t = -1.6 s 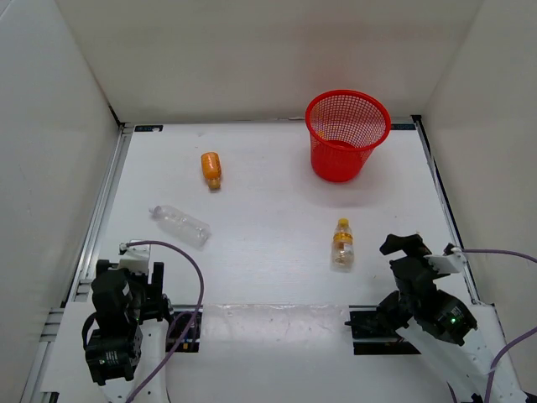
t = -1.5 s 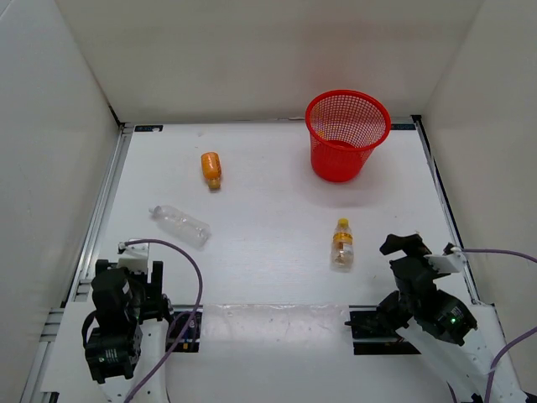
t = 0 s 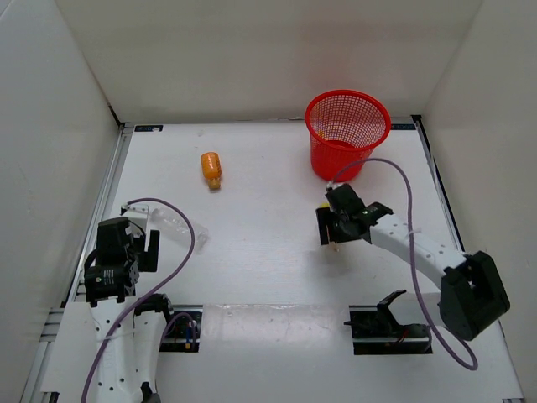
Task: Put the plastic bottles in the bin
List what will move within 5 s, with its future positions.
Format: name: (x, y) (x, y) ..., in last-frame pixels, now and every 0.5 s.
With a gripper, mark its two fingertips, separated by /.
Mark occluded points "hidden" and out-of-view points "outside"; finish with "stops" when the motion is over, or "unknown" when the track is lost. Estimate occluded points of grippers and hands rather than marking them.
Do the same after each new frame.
clear bottle with yellow cap: (331, 228) (333, 77) (340, 139) (337, 153) stops
clear unlabeled bottle: (181, 225) (181, 225) (181, 225) (181, 225) hidden hidden hidden hidden (347, 120) (348, 142) (349, 142)
robot's left gripper: (112, 255)/(146, 257) (101, 243)/(135, 250) (125, 202)/(138, 231) (171, 213)/(162, 241) (190, 217)/(178, 242) (189, 219)/(182, 238) (202, 194)/(200, 212) (278, 54)/(287, 79) (350, 107)/(357, 126) (322, 87)/(343, 110) (200, 91)/(229, 90)
robot's right gripper: (321, 239)/(341, 236) (314, 83)/(335, 85) (326, 119)/(350, 129) (335, 106)/(362, 114) (335, 126)/(362, 134) (339, 123)/(366, 131) (352, 127)/(379, 135) (387, 157)/(413, 177) (399, 203)/(423, 226) (391, 208)/(416, 230) (380, 202)/(404, 223)

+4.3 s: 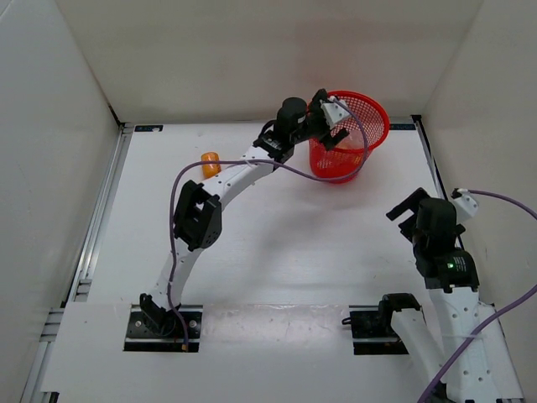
orange bottle: (211, 170) (211, 170) (211, 170) (211, 168) (211, 159) (224, 135) hidden (330, 148) (329, 160) stops
robot's left gripper: (336, 106)/(349, 132) (225, 59)/(258, 60) (188, 138)/(214, 137) (196, 159)/(220, 156) (201, 173)/(219, 172) (227, 121)/(245, 128) (327, 84)/(342, 101) (332, 99)/(349, 122) (305, 66)/(332, 86) (139, 185)/(167, 199) (132, 248)/(162, 255)
robot's right gripper: (397, 208)/(421, 230) (383, 203)/(408, 224) (376, 202)/(399, 223) (374, 202)/(398, 223) (373, 203)/(397, 223) (373, 203)/(397, 224) (377, 214)/(400, 234) (379, 217)/(404, 236) (373, 218)/(399, 236) (373, 222)/(396, 238) (369, 219)/(391, 239)

